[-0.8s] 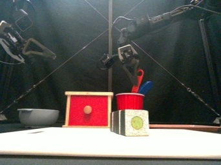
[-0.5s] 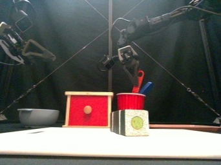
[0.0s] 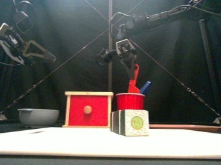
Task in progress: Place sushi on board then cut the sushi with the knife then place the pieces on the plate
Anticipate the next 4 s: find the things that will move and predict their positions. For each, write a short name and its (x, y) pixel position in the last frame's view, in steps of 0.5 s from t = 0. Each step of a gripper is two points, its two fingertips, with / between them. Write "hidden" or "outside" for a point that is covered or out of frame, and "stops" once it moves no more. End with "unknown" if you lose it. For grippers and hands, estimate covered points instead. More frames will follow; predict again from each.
red plastic knife: (132, 91) (132, 84) (133, 76) (132, 56) (128, 52) (123, 51) (116, 60) (113, 64) (112, 67)
left gripper: (56, 59)/(54, 61) (56, 59)/(54, 61) (56, 59)/(54, 62) (60, 51)/(59, 54) (60, 43)/(61, 49) (61, 37)/(65, 47) (73, 43)/(77, 56) (83, 60)/(85, 72) (89, 66)/(87, 76)
right gripper: (132, 80)/(134, 79) (133, 71)/(136, 70) (135, 62)/(137, 61) (138, 41)/(141, 41) (141, 38)/(144, 38) (142, 38)/(144, 39) (137, 48)/(140, 50) (136, 51)/(138, 52) (136, 54)/(138, 55)

